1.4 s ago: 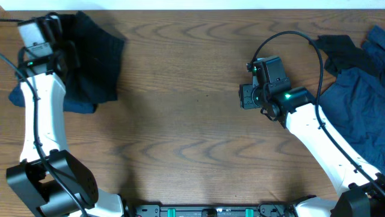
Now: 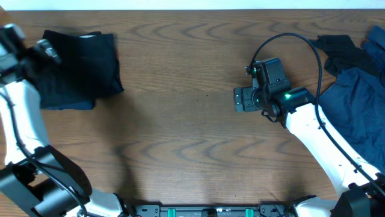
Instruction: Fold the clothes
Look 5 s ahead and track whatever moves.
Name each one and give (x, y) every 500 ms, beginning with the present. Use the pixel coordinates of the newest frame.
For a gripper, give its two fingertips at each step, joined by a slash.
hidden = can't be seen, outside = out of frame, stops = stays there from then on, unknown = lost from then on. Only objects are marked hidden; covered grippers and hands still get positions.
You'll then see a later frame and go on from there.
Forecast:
robot's left gripper: (26, 63)/(55, 49) (122, 87)/(150, 84) (102, 99)/(136, 98) (94, 125)/(130, 124) (94, 125)/(130, 124) (94, 125)/(130, 124) (94, 125)/(130, 124) (94, 125)/(130, 124) (94, 125)/(130, 124) (94, 125)/(130, 124) (101, 137)/(135, 137)
robot's right gripper: (235, 97)/(262, 93) (245, 72)/(274, 72) (282, 74)/(317, 78) (294, 101)/(330, 108) (295, 111)/(330, 119) (293, 111)/(329, 117) (296, 114)/(330, 119) (288, 119)/(321, 121) stops

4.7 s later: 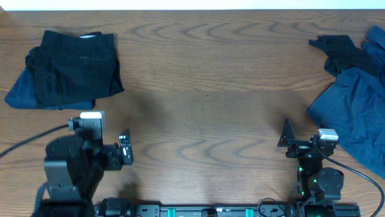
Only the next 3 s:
robot's left gripper: (91, 133)/(128, 132) (105, 133)/(138, 133) (108, 129)/(139, 129) (106, 123)/(138, 123) stops

